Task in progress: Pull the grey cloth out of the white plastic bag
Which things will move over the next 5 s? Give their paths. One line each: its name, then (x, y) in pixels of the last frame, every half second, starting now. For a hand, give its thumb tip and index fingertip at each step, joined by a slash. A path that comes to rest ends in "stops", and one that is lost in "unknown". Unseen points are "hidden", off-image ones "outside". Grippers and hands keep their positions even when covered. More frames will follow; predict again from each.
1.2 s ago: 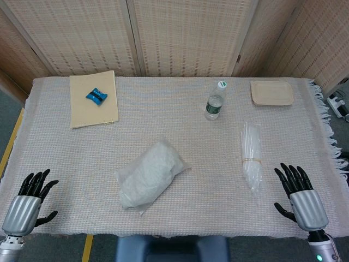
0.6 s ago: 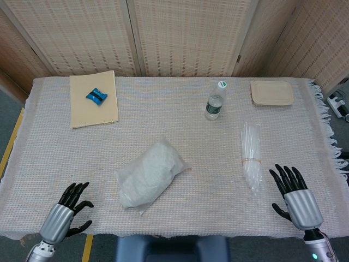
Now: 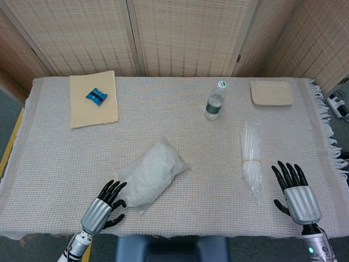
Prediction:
grey cloth: (150, 176) (150, 176) (150, 176) (150, 176) (149, 176) (146, 180) (146, 180) (146, 179) (145, 179) (144, 178) (136, 177)
left robot hand: (124, 215)/(125, 207) (127, 208)/(128, 200) (127, 206)/(127, 198) (124, 206)/(124, 201) (122, 205)/(121, 203) (117, 208)/(116, 206) (118, 207)/(116, 205) (117, 204)/(116, 202) (115, 202)/(114, 199) (111, 199)/(109, 197) (96, 192)/(94, 190)
right robot hand: (275, 200)/(272, 166) (275, 202)/(272, 167) (275, 202)/(271, 167) (274, 203)/(270, 169) (272, 205)/(266, 170) (250, 194)/(243, 162) (210, 183)/(207, 170) (192, 178)/(191, 170) (182, 174)/(181, 169) (182, 172)/(181, 169) (193, 164)/(193, 162)

